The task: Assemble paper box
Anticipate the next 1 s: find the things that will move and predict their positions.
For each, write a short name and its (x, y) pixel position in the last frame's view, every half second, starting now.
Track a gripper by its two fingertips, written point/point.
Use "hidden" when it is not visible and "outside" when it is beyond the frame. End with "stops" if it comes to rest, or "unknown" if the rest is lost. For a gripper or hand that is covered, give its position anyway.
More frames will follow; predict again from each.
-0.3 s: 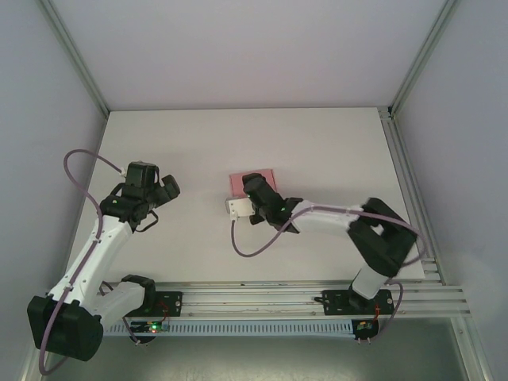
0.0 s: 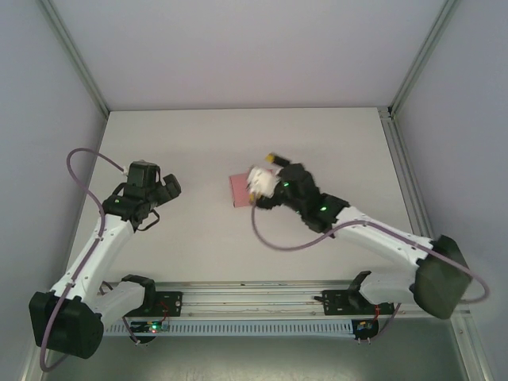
robot's left gripper: (143, 196)/(170, 182) (144, 193)/(172, 188) (149, 182)/(176, 180)
robot's right gripper: (252, 188)/(267, 159) (330, 187)/(359, 187) (332, 175)/(360, 176)

